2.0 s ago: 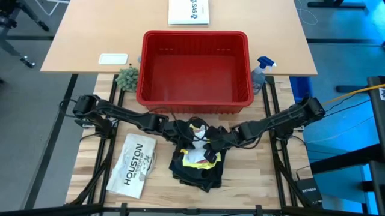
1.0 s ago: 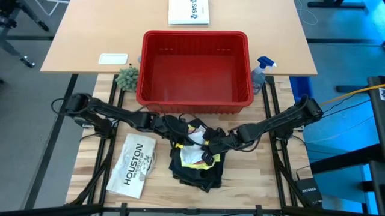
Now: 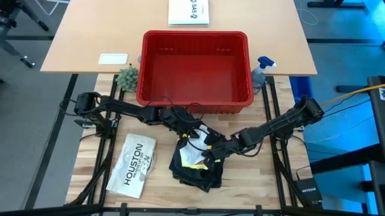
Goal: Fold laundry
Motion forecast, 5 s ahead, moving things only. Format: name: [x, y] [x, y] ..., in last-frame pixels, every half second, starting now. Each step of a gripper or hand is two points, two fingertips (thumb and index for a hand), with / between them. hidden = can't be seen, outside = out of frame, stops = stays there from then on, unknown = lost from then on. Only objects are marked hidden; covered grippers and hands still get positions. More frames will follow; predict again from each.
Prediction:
robot's left gripper: [199, 137]/[199, 137] [184, 124]/[184, 124] [163, 135]/[164, 138] [162, 141]/[164, 142] [164, 141]/[166, 142] [167, 144]/[170, 145] [169, 147]/[171, 147] [172, 140]/[173, 141] [172, 142]/[173, 144] [172, 145]/[173, 147] [173, 147]/[176, 149]
robot's right gripper: [203, 156]/[203, 156] [210, 145]/[210, 144] [228, 153]/[234, 149] [229, 159]/[234, 159] [227, 153]/[232, 153] [227, 155]/[231, 155] [224, 156]/[228, 157] [224, 156]/[228, 157] [224, 156]/[228, 157] [224, 157]/[228, 157] [221, 154]/[225, 154]

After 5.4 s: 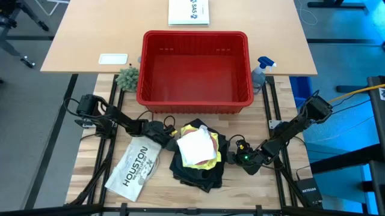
stack of folded clothes: [199, 155] [198, 157] [197, 160] [196, 161] [195, 161] [194, 161] [193, 160] [192, 160] [193, 161] [192, 161] [194, 164]
robot's left gripper: [179, 151]/[182, 153] [184, 154]/[186, 157] [183, 159]/[184, 159] [183, 159]/[183, 160] [179, 158]/[180, 158] [176, 155]/[179, 157] [171, 147]/[175, 149] [172, 147]/[176, 149] [177, 151]/[181, 154] [171, 151]/[176, 155] [177, 157]/[182, 160]
robot's right gripper: [222, 158]/[227, 159] [217, 157]/[222, 158] [216, 157]/[216, 157] [212, 157]/[212, 157] [212, 158]/[212, 158] [213, 159]/[213, 159] [213, 160]/[213, 160] [212, 160]/[212, 160] [212, 160]/[212, 160] [211, 160]/[212, 161] [212, 163]/[212, 163]

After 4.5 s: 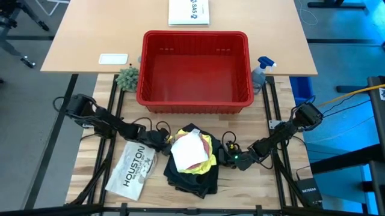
stack of folded clothes: [192, 161] [194, 164] [192, 167] [190, 165] [188, 162] [186, 158] stops
robot's left gripper: [171, 151]/[176, 155] [177, 157]/[182, 160] [180, 157]/[181, 157] [178, 154]/[179, 155] [176, 151]/[176, 151] [173, 147]/[174, 148] [172, 147]/[173, 148] [171, 148]/[172, 149] [168, 149]/[171, 152] stops
robot's right gripper: [211, 160]/[212, 161] [212, 163]/[212, 163] [209, 167]/[209, 167] [205, 162]/[205, 162] [203, 161]/[203, 161] [202, 158]/[202, 158] [208, 158]/[209, 158] [216, 158]/[222, 160] [210, 150]/[217, 150] [206, 152]/[213, 153] [201, 153]/[208, 154]

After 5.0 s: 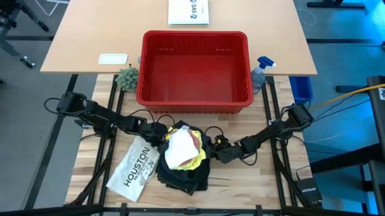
stack of folded clothes: [184, 158] [183, 158] [183, 158] [183, 158] [182, 158] [182, 159] [181, 159] [180, 159] [181, 158] [182, 157] [193, 151]
robot's left gripper: [167, 148]/[170, 151] [168, 148]/[171, 151] [161, 146]/[164, 149] [150, 143]/[153, 146] [132, 147]/[134, 149] [151, 136]/[153, 137] [159, 143]/[160, 145] [157, 140]/[159, 144] [156, 143]/[158, 146] [155, 147]/[157, 148] [165, 147]/[168, 149]
robot's right gripper: [201, 153]/[208, 154] [202, 153]/[204, 153] [204, 153]/[204, 153] [204, 155]/[204, 155] [204, 154]/[204, 154] [203, 157]/[204, 157] [202, 156]/[203, 156] [201, 156]/[202, 156] [201, 153]/[201, 153] [203, 152]/[203, 152] [213, 145]/[213, 145]

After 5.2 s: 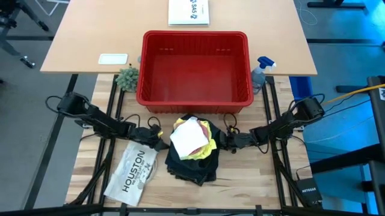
stack of folded clothes: [194, 149] [194, 149] [194, 150] [196, 151] [196, 150] [195, 142] [195, 130] [194, 118] [195, 96] [195, 65] [196, 70]
robot's left gripper: [168, 147]/[170, 148] [171, 145]/[174, 147] [172, 145]/[175, 146] [179, 152]/[182, 152] [183, 149]/[183, 149] [182, 144]/[182, 144] [183, 139]/[184, 139] [184, 125]/[184, 125] [184, 98]/[184, 98] [187, 70]/[187, 70] [183, 70]/[183, 70]
robot's right gripper: [214, 144]/[214, 145] [214, 144]/[214, 144] [213, 145]/[213, 145] [213, 145]/[213, 145] [210, 146]/[210, 146] [210, 144]/[210, 144] [209, 138]/[209, 138] [205, 124]/[205, 124] [204, 93]/[204, 93] [201, 63]/[201, 63] [204, 64]/[205, 64]

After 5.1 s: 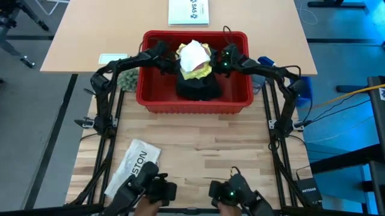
hand on the left: [161, 202]/[157, 192] [161, 201]/[157, 191] [154, 201]/[151, 190] [148, 198]/[145, 186] [148, 200]/[146, 189] [165, 203]/[163, 193] [173, 202]/[170, 192] outside outside outside outside
hand on the right: [218, 203]/[225, 196] [218, 202]/[226, 194] [221, 203]/[228, 195] [224, 203]/[231, 196] [226, 208]/[232, 201] outside outside outside outside outside outside
robot's left gripper: [183, 72]/[183, 72] [182, 73]/[183, 73] [175, 76]/[176, 75] [168, 68]/[170, 68] [170, 58]/[172, 58] [191, 56]/[191, 56] [196, 71]/[196, 71] [190, 61]/[191, 62] [176, 91]/[175, 97] [169, 102]/[170, 107] [171, 90]/[172, 96]
robot's right gripper: [208, 68]/[208, 68] [210, 72]/[213, 74] [210, 73]/[215, 76] [216, 72]/[221, 75] [217, 55]/[222, 58] [208, 54]/[208, 54] [209, 58]/[209, 58] [201, 61]/[202, 60] [220, 103]/[219, 96] [223, 110]/[223, 103] [219, 108]/[219, 103]

